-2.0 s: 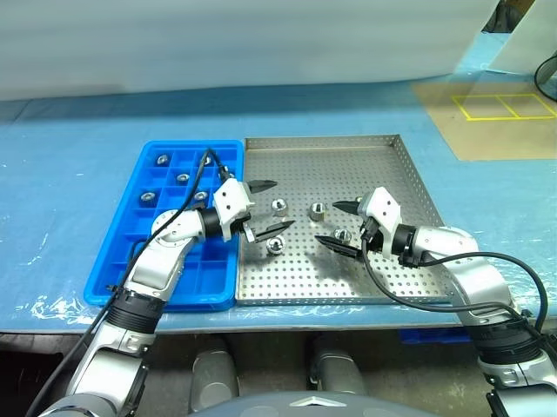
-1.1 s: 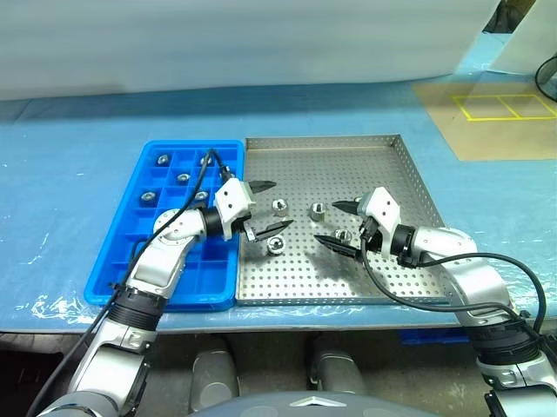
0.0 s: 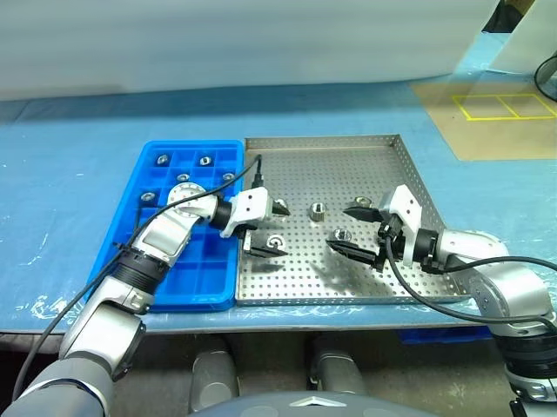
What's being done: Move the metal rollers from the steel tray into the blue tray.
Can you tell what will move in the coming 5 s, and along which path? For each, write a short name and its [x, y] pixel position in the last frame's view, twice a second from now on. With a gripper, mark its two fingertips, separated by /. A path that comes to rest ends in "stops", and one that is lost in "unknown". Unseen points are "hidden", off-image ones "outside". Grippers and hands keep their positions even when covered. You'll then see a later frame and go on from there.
metal roller: [276, 245] [274, 245] [274, 245] [281, 237] [288, 228] [260, 217] [216, 215] [179, 215] [184, 215] hidden [149, 234]
metal roller: [279, 208] [278, 208] [278, 208] hidden hidden hidden hidden hidden hidden [338, 215] [303, 208]
metal roller: [318, 211] [316, 211] [316, 211] [317, 211] [318, 211] [329, 215] [347, 221] hidden hidden [378, 231] [342, 217]
blue compartment tray: [177, 222] [176, 223] [176, 223] [176, 223] [177, 222] [190, 218] [211, 212] [235, 206] [245, 204] [245, 204] [203, 213]
left gripper: [291, 214]/[288, 254] [287, 223]/[278, 262] [285, 230]/[275, 264] [291, 224]/[286, 251] [298, 218]/[296, 239] [265, 208]/[271, 222] [214, 208]/[226, 214] [171, 211]/[190, 210] [175, 211]/[195, 209] [191, 181]/[238, 188] [262, 179]/[288, 204]
right gripper: [343, 211]/[326, 241] [343, 212]/[326, 242] [344, 211]/[325, 240] [337, 210]/[319, 239] [330, 209]/[313, 239] [309, 203]/[294, 234] [282, 197]/[273, 229] [259, 194]/[254, 227] [256, 195]/[252, 228] [280, 177]/[271, 206] [330, 189]/[312, 215]

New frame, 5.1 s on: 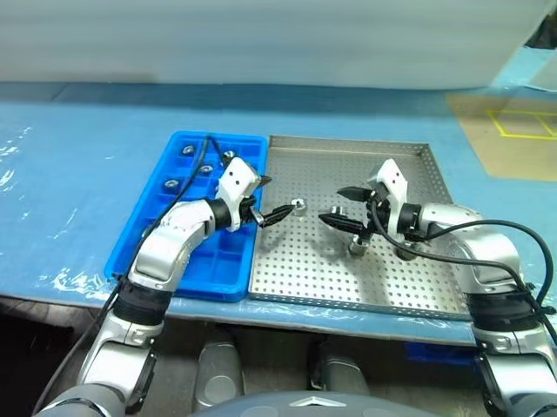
metal roller: [149, 234] [140, 240] [136, 242] [136, 242] [137, 242] [137, 242] [136, 243] [136, 243] hidden [148, 236] [157, 231]
metal roller: [298, 207] [290, 207] [285, 207] [285, 206] [288, 206] [288, 207] [287, 206] [280, 199] [256, 198] [225, 195] [198, 199]
metal roller: [338, 215] [327, 212] [324, 211] [323, 211] [324, 211] [325, 212] [324, 212] [325, 212] [328, 213] [332, 214] hidden
blue compartment tray: [198, 215] [188, 218] [183, 219] [183, 220] [184, 220] [184, 220] [183, 220] [183, 220] [187, 218] [196, 216] [206, 213]
left gripper: [272, 179]/[294, 206] [281, 184]/[297, 211] [288, 188]/[297, 215] [290, 196]/[292, 209] [292, 194]/[294, 208] [292, 192]/[294, 212] [292, 195]/[294, 212] [285, 187]/[287, 204] [259, 186]/[264, 204] [224, 185]/[235, 201] [194, 189]/[209, 202]
right gripper: [337, 191]/[318, 216] [344, 202]/[323, 227] [348, 207]/[325, 232] [349, 207]/[325, 231] [350, 206]/[326, 230] [350, 204]/[326, 228] [349, 200]/[324, 225] [333, 197]/[312, 224] [312, 195]/[296, 223] [293, 198]/[281, 227] [284, 202]/[274, 230]

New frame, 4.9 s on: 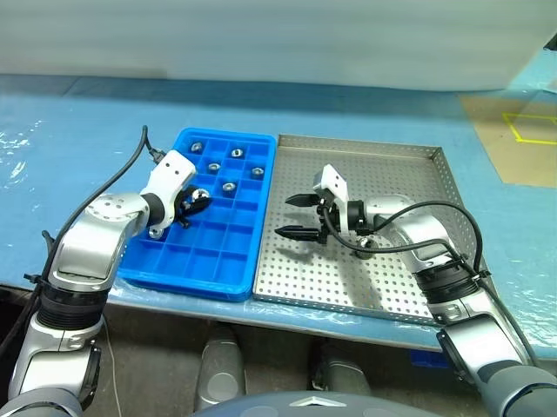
metal roller: [157, 231] hidden hidden [158, 229] hidden hidden [142, 239] [143, 239] [139, 242] stops
metal roller: [200, 197] [189, 204] [202, 207] [197, 209] hidden hidden [179, 215] [180, 215] [177, 217] stops
metal roller: hidden hidden hidden hidden [341, 215] [332, 214] [328, 213] stops
blue compartment tray: [206, 213] [207, 213] [214, 211] [209, 212] [203, 213] [193, 216] [189, 217] [190, 217] [186, 219] stops
left gripper: [197, 187]/[211, 201] [182, 196]/[199, 205] [184, 191]/[210, 207] [204, 173]/[234, 190] [246, 167]/[269, 188] [290, 172]/[307, 197] [311, 181]/[322, 211] [321, 191]/[329, 221] [325, 195]/[331, 226] [328, 199]/[334, 227] [328, 203]/[331, 218]
right gripper: [285, 202]/[274, 230] [282, 202]/[273, 231] [284, 204]/[274, 233] [297, 197]/[285, 224] [321, 191]/[306, 216] [349, 196]/[327, 218] [354, 203]/[332, 225] [358, 207]/[334, 228] stops

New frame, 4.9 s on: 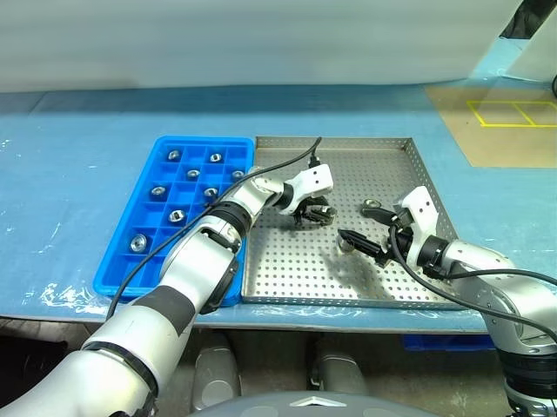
metal roller: [138, 243] [137, 244] [138, 243] hidden hidden hidden hidden [192, 215] stops
metal roller: [177, 217] [175, 218] hidden hidden hidden [205, 205] [218, 202] [229, 199] stops
metal roller: [327, 215] [322, 207] [308, 185] [275, 194] [244, 206] [216, 227] [199, 236] [183, 238] stops
blue compartment tray: [185, 219] [184, 220] [184, 219] [188, 218] [199, 215] [217, 209] [231, 206] [244, 204] stops
left gripper: [329, 204]/[332, 219] [323, 195]/[326, 209] [308, 175]/[313, 189] [274, 182]/[282, 200] [240, 195]/[251, 212] [210, 217]/[225, 234] [190, 229]/[208, 242] [173, 235]/[193, 245] [170, 228]/[200, 238] [172, 228]/[193, 234] [170, 228]/[185, 232]
right gripper: [360, 211]/[338, 230] [360, 208]/[337, 228] [339, 198]/[318, 221] [318, 196]/[301, 222] [295, 196]/[284, 224] [272, 197]/[266, 228] stops

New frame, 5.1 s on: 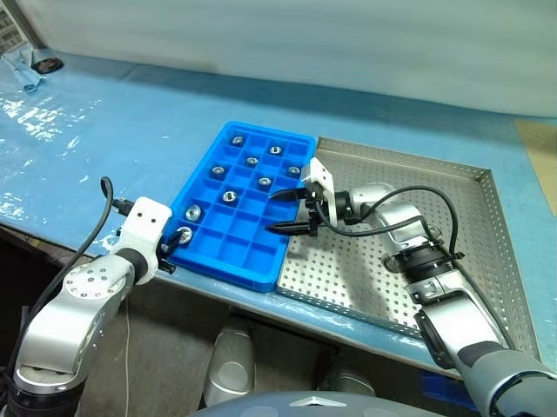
metal roller: [193, 213] [193, 213] [191, 214] [188, 214] [187, 215] [185, 216] [182, 216] [178, 216] stops
metal roller: [230, 197] [230, 197] [227, 198] [225, 198] [223, 198] [222, 199] [220, 199] [216, 200] stops
metal roller: [184, 235] [184, 235] [182, 235] [180, 236] [178, 237] [176, 238] [173, 237] [172, 237] [168, 235] [162, 231] [165, 230]
blue compartment tray: [245, 203] [245, 203] [242, 204] [239, 204] [237, 204] [236, 205] [233, 204] [230, 205] stops
left gripper: [169, 228]/[183, 232] [174, 228]/[189, 235] [169, 229]/[183, 237] [164, 230]/[177, 239] [164, 231]/[178, 240] [166, 233]/[182, 241] [164, 232]/[181, 240] [163, 231]/[179, 239] [159, 230]/[176, 238] [153, 226]/[168, 233] [154, 224]/[168, 232]

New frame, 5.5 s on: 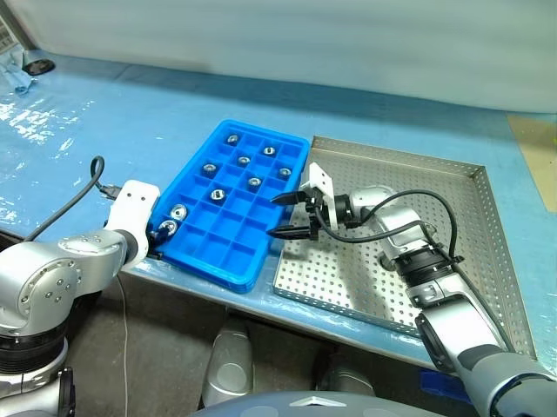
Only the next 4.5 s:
metal roller: [178, 213] [178, 213] [178, 214] [178, 215] [178, 215] [175, 213] [169, 199] [173, 195] [195, 192] [224, 188]
metal roller: [168, 228] [168, 229] [168, 229] [167, 230] [168, 231] [165, 229] [155, 212] [158, 209] [180, 206] [207, 202]
left gripper: [155, 223]/[168, 231] [153, 223]/[161, 231] [154, 223]/[162, 230] [156, 222]/[164, 229] [156, 223]/[163, 230] [153, 221]/[160, 228] [143, 205]/[150, 212] [146, 202]/[152, 209] [169, 200]/[174, 207] [196, 195]/[201, 202]
right gripper: [271, 201]/[266, 232] [271, 201]/[266, 232] [271, 201]/[267, 232] [272, 201]/[267, 232] [272, 201]/[267, 231] [271, 201]/[267, 231] [271, 200]/[266, 231] [270, 200]/[265, 232] [258, 189]/[252, 217] [246, 181]/[238, 189]

